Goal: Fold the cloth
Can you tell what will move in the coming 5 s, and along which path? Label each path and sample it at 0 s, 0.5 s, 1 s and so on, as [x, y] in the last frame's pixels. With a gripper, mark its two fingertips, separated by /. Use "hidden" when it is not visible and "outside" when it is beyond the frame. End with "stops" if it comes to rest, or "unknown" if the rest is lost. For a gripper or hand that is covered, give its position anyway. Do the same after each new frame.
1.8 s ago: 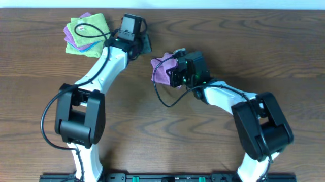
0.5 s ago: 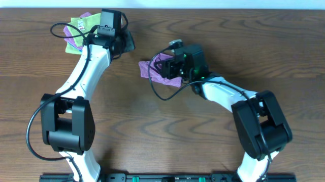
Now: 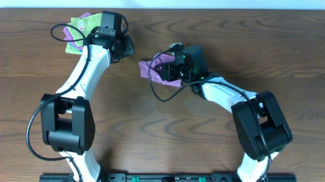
purple cloth: [162, 70] [162, 70] [162, 70] [164, 69] [174, 69] [191, 72] [198, 74] stops
robot's right gripper: [154, 68]/[165, 66] [151, 57]/[162, 56] [155, 58]/[157, 58] [167, 51]/[167, 51] [201, 55]/[201, 55] [223, 60]/[224, 60] [229, 61]/[248, 65] [188, 66]/[203, 65] [173, 82]/[189, 79] [185, 83]/[189, 82] [189, 82]/[189, 82]

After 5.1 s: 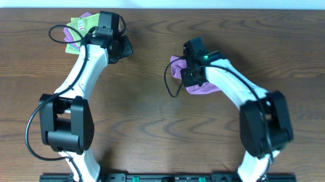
purple cloth: [199, 75] [166, 86] [172, 95] [178, 92] [178, 92] [178, 92] [178, 92] [177, 83] [184, 91] [194, 82] [199, 81]
robot's left gripper: [125, 50]/[125, 50] [125, 50]/[125, 50] [124, 50]/[125, 50] [125, 50]/[126, 50] [122, 54]/[134, 51] [119, 58]/[139, 51] [120, 60]/[140, 53] [127, 55]/[146, 48] [123, 41]/[144, 35] stops
robot's right gripper: [189, 79]/[189, 79] [173, 83]/[173, 83] [177, 73]/[182, 71] [204, 56]/[212, 55] [194, 68]/[206, 66] [192, 69]/[202, 67] [195, 70]/[195, 70] [188, 57]/[188, 57] [192, 63]/[192, 63] [218, 46]/[225, 46] [212, 56]/[229, 55]

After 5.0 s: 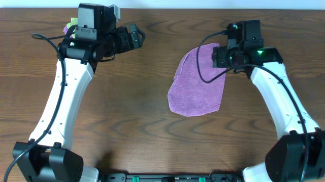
purple cloth: [199, 81] [199, 81] [199, 81] [198, 81] [196, 81] [184, 76] [177, 72] stops
robot's left gripper: [122, 41]/[143, 35] [121, 42]/[143, 36] [121, 43]/[142, 36] [121, 43]/[142, 36] [120, 43]/[142, 36] [119, 42]/[140, 36] [110, 51]/[132, 43] [163, 69]/[163, 69] [186, 79]/[186, 79] [181, 83]/[181, 83] [171, 83]/[171, 83]
robot's right gripper: [212, 56]/[229, 55] [175, 68]/[187, 66] [170, 73]/[181, 72] [172, 75]/[182, 75] [170, 66]/[170, 66] [151, 46]/[159, 44] [177, 58]/[190, 60] [195, 79]/[210, 82] [209, 90]/[224, 96] [208, 90]/[222, 95] [206, 87]/[218, 92]

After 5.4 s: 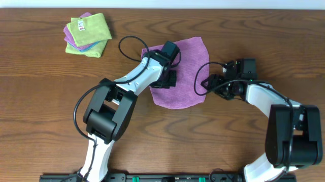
purple cloth: [177, 72] [170, 69] [164, 66] [160, 62] [153, 62] stops
robot's left gripper: [167, 85]/[167, 85] [166, 85]/[167, 85] [152, 78]/[152, 78] [149, 78]/[149, 78] [137, 76]/[138, 76] stops
robot's right gripper: [202, 84]/[212, 89] [189, 66]/[195, 69] [174, 65]/[180, 69] [167, 56]/[174, 60] [172, 54]/[180, 59] [150, 74]/[159, 76] [162, 75]/[173, 70] [157, 71]/[165, 63] [151, 73]/[159, 65] [149, 74]/[156, 67] [151, 71]/[151, 71]

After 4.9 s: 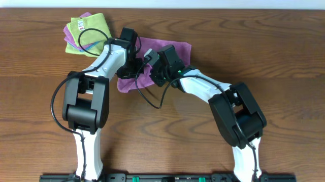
purple cloth: [152, 62] [151, 64] [149, 66] [153, 65] [158, 72] [159, 75] [158, 76] [158, 76] [159, 76] [161, 77] [165, 79]
robot's left gripper: [136, 76]/[137, 76] [136, 76]/[137, 76] [133, 75]/[133, 75] [133, 76]/[133, 76] [135, 78]/[135, 78] [122, 79]/[126, 77] [110, 75]/[115, 72] [118, 77]/[120, 76] [129, 77]/[130, 76] [134, 80]/[135, 80] [144, 84]/[144, 83]
robot's right gripper: [151, 72]/[152, 70] [157, 74]/[157, 74] [167, 82]/[167, 82] [187, 92]/[187, 92] [194, 104]/[202, 99] [185, 96]/[200, 90] [159, 76]/[168, 72] [159, 83]/[159, 83] [161, 91]/[161, 91] [167, 101]/[167, 101] [175, 99]/[175, 99]

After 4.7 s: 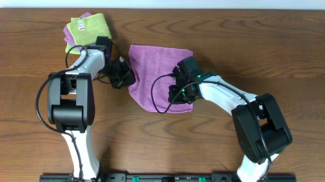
purple cloth: [161, 78] [167, 79] [167, 79] [167, 79] [167, 79] [166, 79] [166, 79] [166, 79] [166, 79] [168, 69] [171, 51]
robot's left gripper: [138, 83]/[138, 83] [147, 80]/[148, 80] [142, 56]/[142, 56] [138, 58]/[138, 58] [127, 54]/[138, 51] [128, 62]/[140, 57] [137, 59]/[137, 58] [139, 59]/[139, 59] [139, 59]/[140, 59] [144, 43]/[145, 43] [144, 7]/[145, 7]
robot's right gripper: [169, 101]/[169, 101] [180, 97]/[180, 97] [174, 101]/[175, 100] [154, 112]/[158, 109] [173, 68]/[187, 65] [180, 54]/[193, 54] [185, 53]/[197, 54] [183, 51]/[194, 53] [185, 53]/[188, 54] [187, 35]/[187, 35] [195, 8]/[195, 8]

